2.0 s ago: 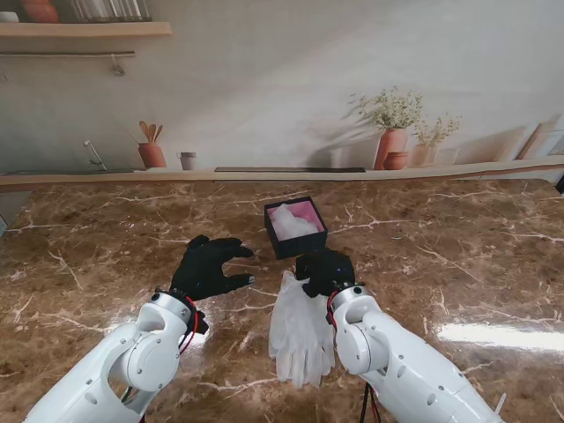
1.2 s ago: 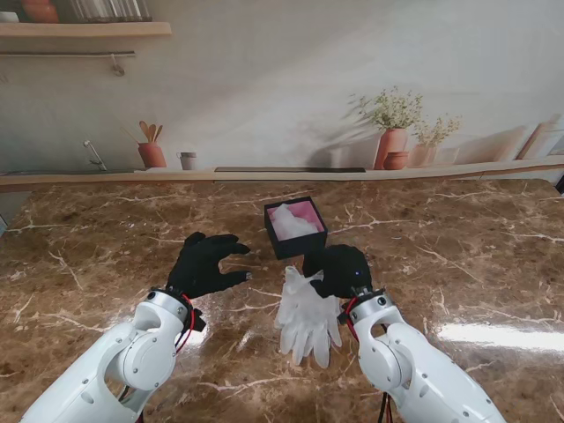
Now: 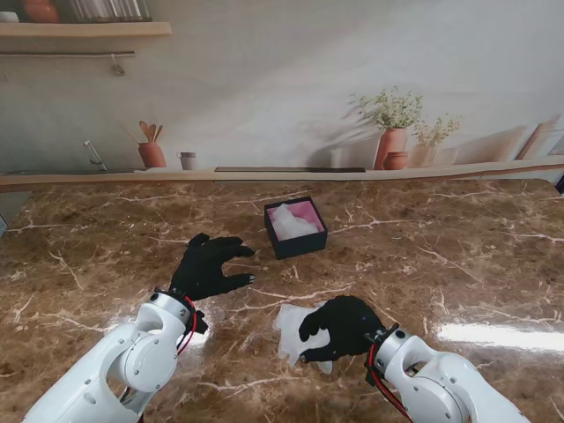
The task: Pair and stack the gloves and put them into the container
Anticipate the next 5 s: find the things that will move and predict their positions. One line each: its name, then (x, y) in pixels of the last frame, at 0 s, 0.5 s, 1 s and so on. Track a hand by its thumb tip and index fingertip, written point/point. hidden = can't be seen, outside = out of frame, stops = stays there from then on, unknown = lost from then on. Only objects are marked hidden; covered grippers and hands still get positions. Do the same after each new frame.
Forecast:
stacked pair of translucent white gloves: (307, 337) (307, 337) (307, 337) (312, 336) (314, 333) (318, 318) (321, 325) (323, 333) (326, 323) (324, 283) (310, 231)
left black robot hand: (253, 278)/(254, 253) (247, 277)/(245, 251) (241, 277)/(240, 251) (241, 278)/(241, 252) stops
right black robot hand: (302, 358)/(303, 339) (293, 319)/(268, 303) (297, 330)/(256, 307) (309, 328)/(279, 308) (314, 322)/(298, 313) (326, 309)/(315, 298) (329, 333)/(319, 318) (332, 357)/(324, 338) (330, 340)/(325, 325) (326, 292)/(316, 286) (310, 237)/(301, 230)

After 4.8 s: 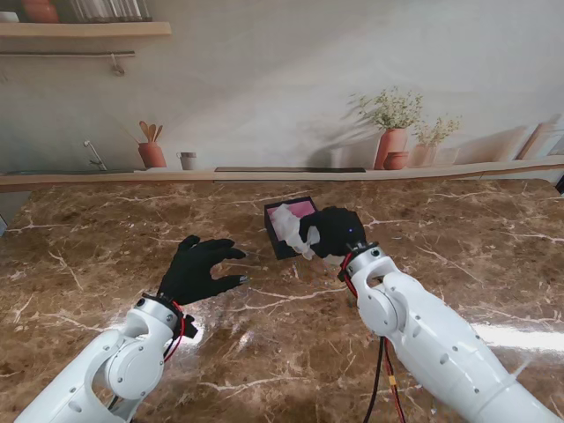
stacked pair of translucent white gloves: (314, 240) (303, 217) (296, 211) (296, 215) (295, 219) (296, 222) (296, 223) (295, 224) (295, 224) (292, 223) (290, 222)
left black robot hand: (245, 279)/(245, 256) (241, 278)/(241, 255) (236, 276)/(235, 253) (235, 275)/(234, 253) stops
right black robot hand: (314, 248)/(304, 240) (303, 221)/(295, 215) (297, 216)/(288, 211) (287, 222)/(283, 211) (278, 228)/(277, 210) (276, 228)/(275, 207) (289, 221)/(288, 201) (314, 226)/(315, 208) (331, 242)/(330, 232) (319, 233)/(320, 224) (299, 226)/(292, 209)

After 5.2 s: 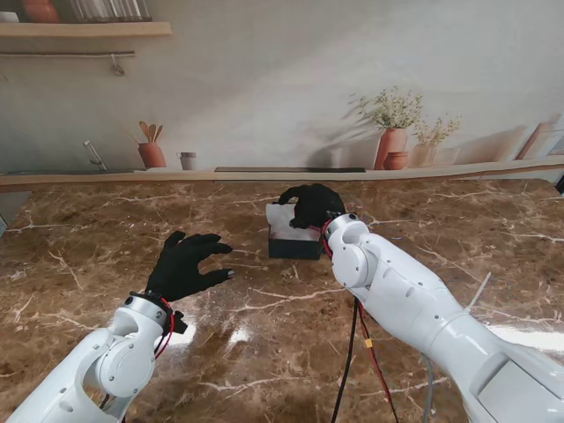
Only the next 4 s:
left black robot hand: (233, 273)/(231, 249) (232, 274)/(231, 250) (231, 273)/(229, 250) (230, 273)/(228, 250) (230, 273)/(228, 250) (230, 272)/(228, 249) (238, 269)/(235, 244) (248, 262)/(248, 231) (256, 264)/(257, 233)
right black robot hand: (292, 224)/(280, 203) (295, 229)/(290, 220) (279, 233)/(282, 224) (273, 241)/(281, 231) (271, 245)/(281, 234) (276, 226)/(281, 217) (288, 214)/(291, 199) (323, 257)/(320, 220) (339, 265)/(334, 230)

